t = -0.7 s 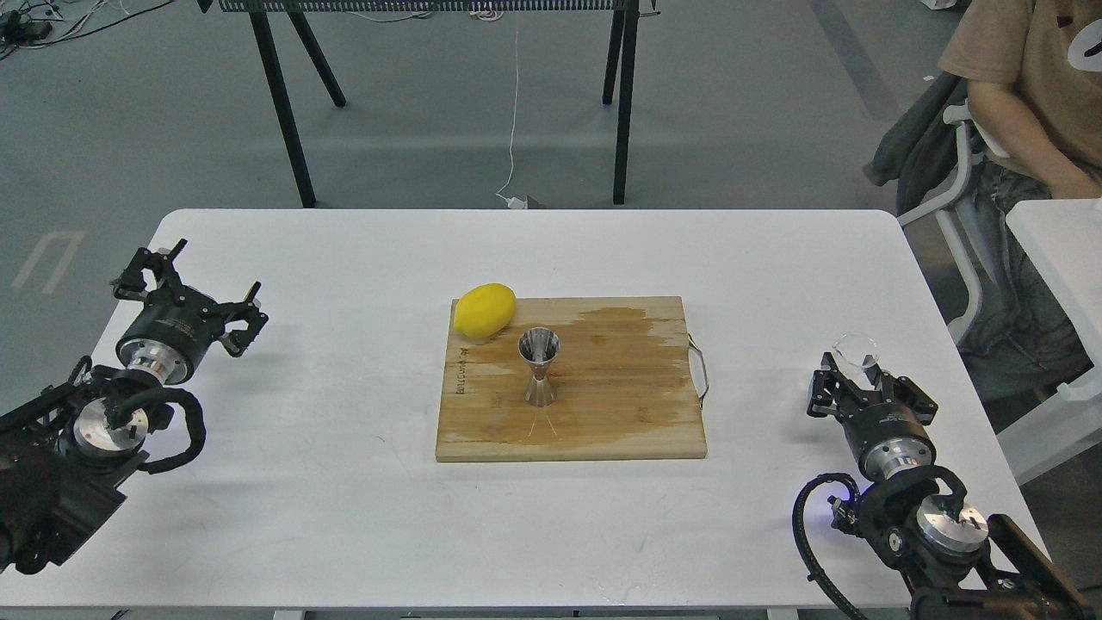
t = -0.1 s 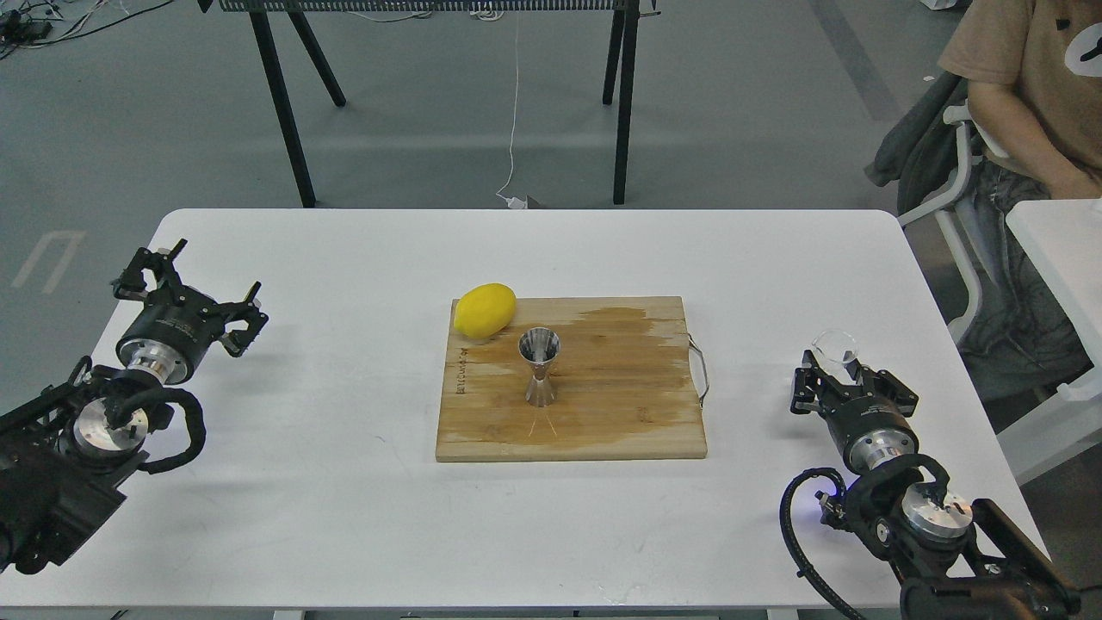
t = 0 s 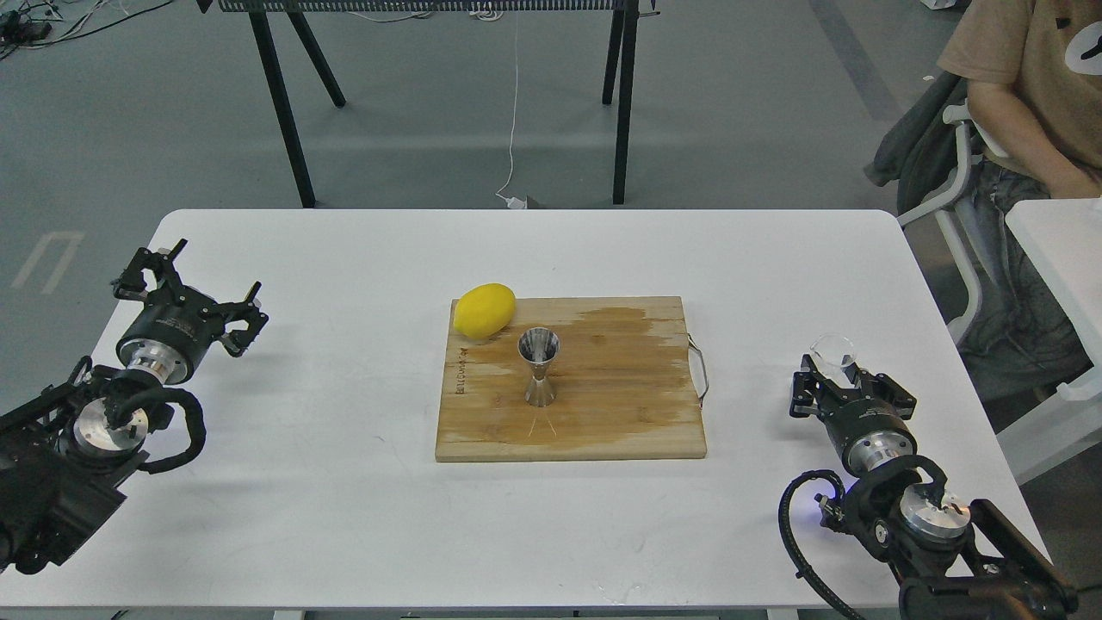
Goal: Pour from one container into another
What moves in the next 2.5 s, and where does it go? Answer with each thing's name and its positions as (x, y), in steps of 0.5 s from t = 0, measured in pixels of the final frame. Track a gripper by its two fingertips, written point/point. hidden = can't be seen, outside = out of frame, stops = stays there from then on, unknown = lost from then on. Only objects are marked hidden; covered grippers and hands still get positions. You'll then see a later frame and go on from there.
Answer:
robot's left gripper: (183, 248)/(251, 287) (184, 248)/(251, 287) (183, 248)/(250, 287) (182, 247)/(249, 287) (154, 237)/(226, 275) (111, 223)/(189, 259)
robot's right gripper: (845, 356)/(814, 355) (844, 362)/(803, 361) (852, 365)/(798, 363) (860, 348)/(792, 348) (917, 176)/(831, 216) (940, 156)/(858, 195)

